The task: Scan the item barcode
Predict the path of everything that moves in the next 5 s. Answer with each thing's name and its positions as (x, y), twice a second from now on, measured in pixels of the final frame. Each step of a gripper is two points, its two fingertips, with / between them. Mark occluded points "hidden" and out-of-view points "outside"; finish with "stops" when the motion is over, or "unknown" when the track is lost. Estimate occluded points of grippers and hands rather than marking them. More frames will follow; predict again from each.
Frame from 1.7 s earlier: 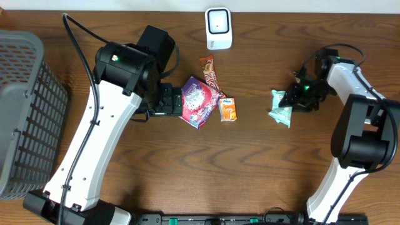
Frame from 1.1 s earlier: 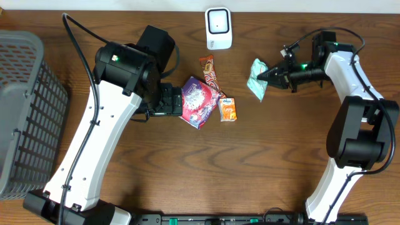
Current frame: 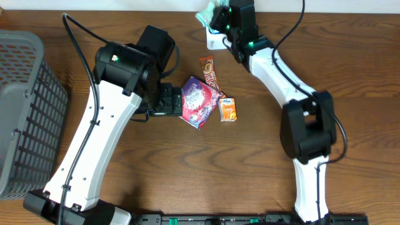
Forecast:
mint green packet: (210, 14) (242, 18) hidden hidden hidden hidden hidden hidden hidden hidden hidden
small orange packet: (227, 109) (227, 109) (227, 109) (227, 109) (227, 109) (228, 109) (230, 111) (232, 113) (234, 108) (250, 112) (260, 115)
right gripper: (211, 22)/(214, 26) (261, 28)/(265, 34) (323, 56)/(333, 68) (375, 80)/(391, 98) (300, 69)/(312, 84) (227, 100)/(244, 99) (227, 105)/(242, 104) (227, 110)/(239, 110) (233, 106)/(237, 108) (255, 111)/(261, 118) (268, 112)/(276, 119)

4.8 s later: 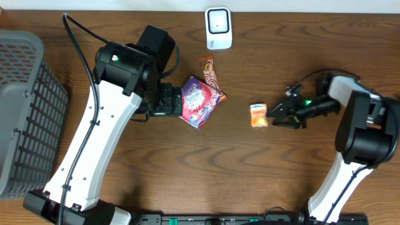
small orange packet: (259, 115) (260, 116) (261, 116) (261, 116) (253, 113) (242, 114) (249, 110) (253, 108) (251, 109) (251, 109) (250, 98)
right gripper: (267, 114)/(273, 123) (270, 108)/(279, 114) (258, 108)/(274, 111) (247, 113)/(268, 112) (246, 114)/(257, 115) (239, 114)/(243, 116) (246, 108)/(250, 111) (248, 104)/(264, 107) (246, 104)/(268, 110) (247, 109)/(259, 115) (249, 98)/(252, 101)

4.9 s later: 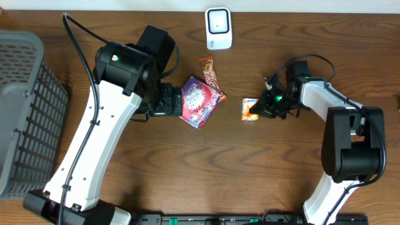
small orange packet: (250, 109) (249, 50) hidden hidden hidden (369, 76) (374, 81) (381, 87) (385, 90) (388, 91) (389, 90)
right gripper: (249, 110)/(252, 112) (247, 52)/(252, 53) (229, 21)/(234, 22) (218, 15)/(223, 15) (233, 17)/(238, 17) (337, 61)/(342, 63) (368, 77)/(373, 79) (375, 84)/(380, 86) (377, 88)/(383, 90) (366, 87)/(376, 91) (314, 77)/(327, 83)

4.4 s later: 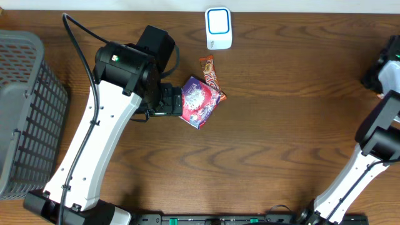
purple and red pack: (199, 103) (199, 103) (199, 103) (199, 103) (200, 103) (203, 104) (206, 105) (220, 118) (229, 128) (229, 128) (231, 131)
right gripper: (377, 89)/(386, 92) (325, 79)/(336, 84) (273, 69)/(287, 76) (230, 78)/(251, 85) (203, 98)/(228, 103) (210, 104)/(225, 108) (217, 110)/(222, 112) (235, 116)/(245, 120) (248, 118)/(265, 124) (232, 119)/(251, 124) (235, 124)/(248, 129)

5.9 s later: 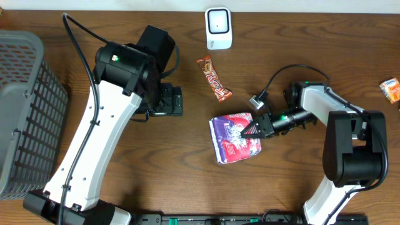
purple and red pack: (235, 138) (267, 120) (278, 114) (264, 112) (249, 110) (246, 109) (246, 109) (249, 111) (240, 102) (252, 106) (265, 111)
right gripper: (241, 133)/(242, 137) (273, 113)/(277, 115) (272, 107)/(278, 108) (256, 104)/(266, 105) (258, 92)/(285, 97) (237, 98)/(261, 99) (212, 110)/(236, 110) (227, 121)/(244, 119) (234, 103)/(240, 104) (256, 106)/(264, 112) (272, 111)/(285, 121)

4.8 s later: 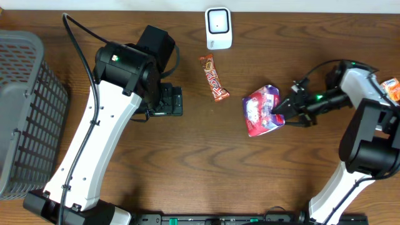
purple and red pack: (263, 111) (266, 112) (264, 115) (262, 111) (247, 91) (237, 41) (237, 10) (247, 27) (275, 49) (282, 73) (280, 85)
right gripper: (272, 111)/(282, 121) (276, 113)/(291, 122) (284, 117)/(302, 126) (269, 103)/(285, 113) (257, 86)/(264, 92) (245, 42)/(249, 46) (237, 14)/(242, 16) (249, 30)/(252, 33) (283, 48)/(285, 51) (288, 67)/(289, 70) (284, 76)/(286, 81)

